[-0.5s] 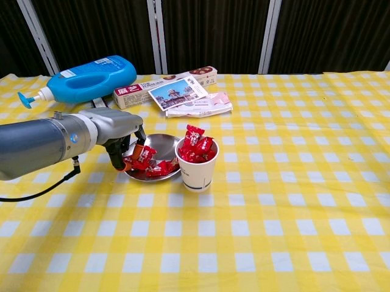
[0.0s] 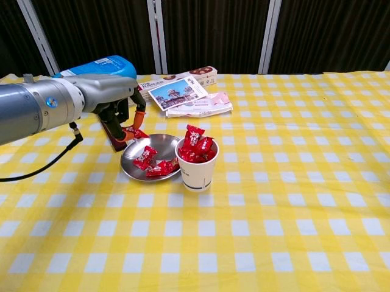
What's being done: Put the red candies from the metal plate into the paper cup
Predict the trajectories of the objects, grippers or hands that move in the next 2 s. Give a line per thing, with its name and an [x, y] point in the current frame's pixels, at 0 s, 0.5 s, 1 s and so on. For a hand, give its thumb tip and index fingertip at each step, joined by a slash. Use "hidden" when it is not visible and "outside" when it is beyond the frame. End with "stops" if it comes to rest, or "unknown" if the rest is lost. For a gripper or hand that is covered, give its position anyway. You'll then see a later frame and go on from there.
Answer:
red wrapped candy: [134, 133] [178, 131] [197, 146] [191, 153] [191, 153]
robot hand: [132, 135]/[136, 128] [175, 134]/[180, 127] [195, 147]/[201, 135] [190, 133]/[203, 107] [155, 104]/[171, 69]

